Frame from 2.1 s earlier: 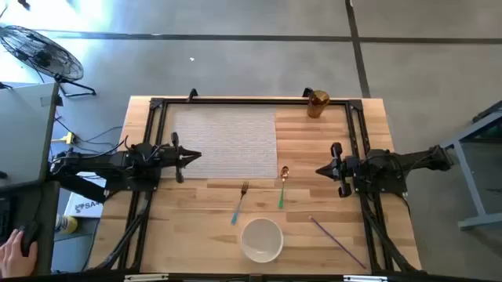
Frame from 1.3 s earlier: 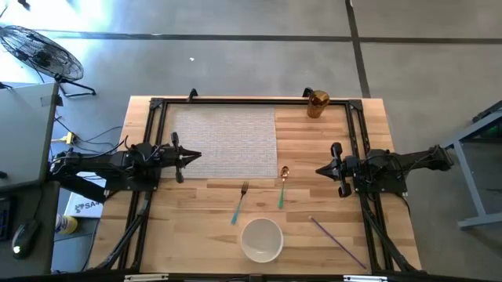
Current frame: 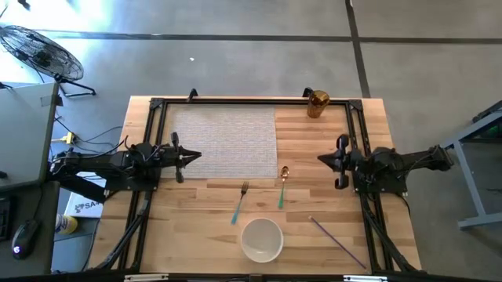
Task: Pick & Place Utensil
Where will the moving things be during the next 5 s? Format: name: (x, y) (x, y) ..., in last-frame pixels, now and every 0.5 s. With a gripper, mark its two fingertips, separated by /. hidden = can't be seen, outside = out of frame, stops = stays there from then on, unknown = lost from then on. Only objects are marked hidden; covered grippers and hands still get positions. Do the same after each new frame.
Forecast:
robot's right gripper: (318, 157)/(318, 157) (325, 147)/(325, 147) (337, 145)/(337, 145) (312, 157)/(312, 157) (285, 181)/(285, 181) (263, 206)/(262, 201) (253, 217)/(250, 208) (254, 221)/(252, 213) (251, 228)/(248, 220) stops

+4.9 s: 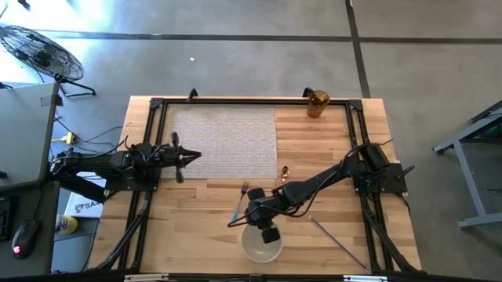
white bowl: (262, 240) (255, 231) (248, 221) (238, 201) (234, 132) (223, 128) (221, 130) stops
robot's right gripper: (251, 225)/(250, 222) (251, 225)/(251, 224) (252, 223)/(251, 222) (241, 180)/(241, 179) (247, 123)/(247, 123) (235, 120)/(235, 120) (232, 124)/(232, 124) (231, 122)/(234, 121) (227, 118)/(234, 113) (269, 112)/(278, 103) (303, 123)/(318, 116)

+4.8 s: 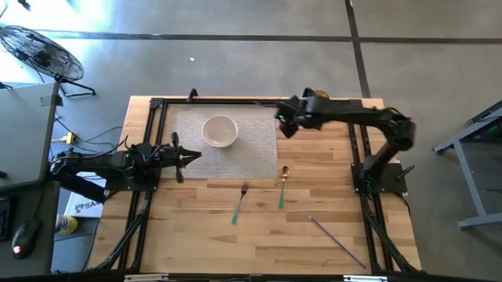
amber glass: (317, 103) (317, 103) (317, 103) (317, 103) (317, 103) (314, 103) (299, 104) (284, 105) (265, 104) stops
robot's right gripper: (295, 120)/(308, 111) (311, 124)/(328, 119) (311, 117)/(329, 114) (309, 114)/(326, 113) (305, 107)/(322, 108) (302, 104)/(318, 104) (298, 103)/(314, 103) (274, 110)/(289, 104) (252, 109)/(266, 101) (252, 112)/(267, 104) (253, 113)/(268, 106)

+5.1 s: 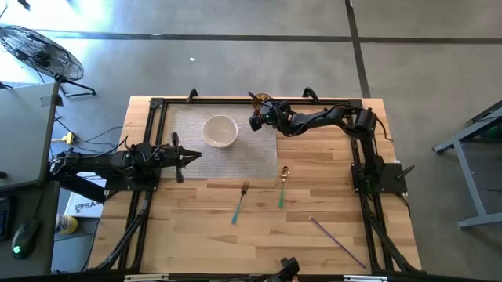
purple straw: (337, 242) (337, 242) (337, 242) (337, 242) (337, 242) (337, 242) (337, 243) (337, 245) (337, 246) (335, 244) (327, 235)
robot's right gripper: (254, 113)/(269, 106) (256, 119)/(270, 111) (264, 131)/(279, 121) (276, 177)/(289, 162) (299, 216)/(313, 204) (309, 227)/(321, 217) (313, 223)/(320, 217) (312, 226)/(315, 223) (310, 228)/(313, 225) (310, 227)/(312, 225) (303, 216)/(303, 216)

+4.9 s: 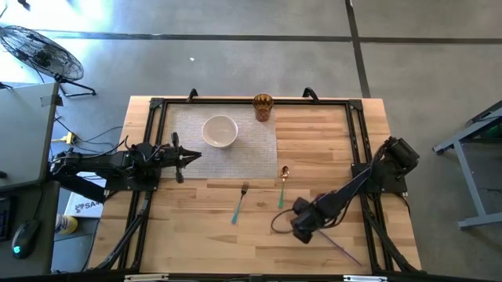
purple straw: (333, 242) (304, 207) (270, 155) (264, 106) (267, 92) (265, 98) (264, 101) (263, 105) stops
robot's right gripper: (307, 221)/(307, 221) (282, 187)/(282, 187) (256, 138)/(256, 138) (273, 82)/(273, 82) (275, 73)/(275, 73) (268, 83)/(269, 82) (265, 87)/(270, 83) (264, 115)/(268, 109) (266, 178)/(269, 172) (278, 186)/(283, 182) (279, 184)/(284, 180)

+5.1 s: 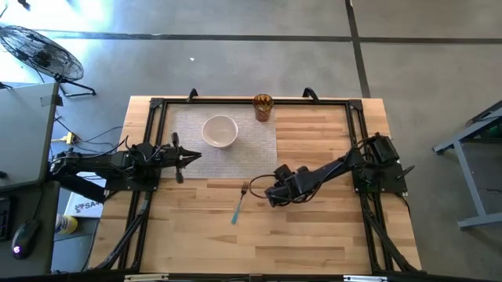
gold spoon with green handle: hidden (283, 186) (283, 187) hidden (255, 172) (256, 168) stops
robot's right gripper: (279, 183)/(284, 179) (280, 185)/(285, 182) (282, 185)/(283, 184) (276, 179)/(277, 179) (252, 170)/(252, 170) (248, 167)/(248, 166) (249, 164)/(249, 163) (248, 170)/(251, 165) (270, 160)/(274, 155) (272, 167)/(275, 162) (256, 170)/(259, 163)

